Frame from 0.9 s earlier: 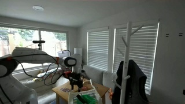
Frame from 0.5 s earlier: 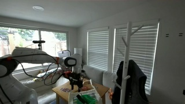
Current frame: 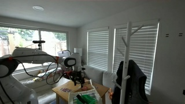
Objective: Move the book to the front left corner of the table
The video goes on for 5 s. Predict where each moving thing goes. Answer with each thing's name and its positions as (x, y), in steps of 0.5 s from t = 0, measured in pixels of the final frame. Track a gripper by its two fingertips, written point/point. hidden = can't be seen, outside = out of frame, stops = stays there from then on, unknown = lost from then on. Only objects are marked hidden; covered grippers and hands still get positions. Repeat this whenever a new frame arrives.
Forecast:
gripper: (82, 88)/(76, 86) (81, 83)/(75, 82) (82, 83)/(76, 81) (84, 85)/(78, 84) (85, 88)/(80, 86) (86, 88)/(80, 86) (87, 88)/(81, 87) (87, 89)/(82, 87) (87, 90)/(82, 88) (87, 89)/(83, 88) (84, 86)/(80, 85)

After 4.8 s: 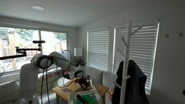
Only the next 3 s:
small pink book: (85, 87) (79, 86) (73, 85) (67, 84) (62, 82) (61, 86) (60, 89)
gripper: (86, 89)/(82, 87) (78, 84)/(72, 83) (71, 86)/(65, 85) (70, 85)/(64, 85) (65, 83)/(60, 84) (62, 83)/(57, 85) (63, 81)/(58, 84)

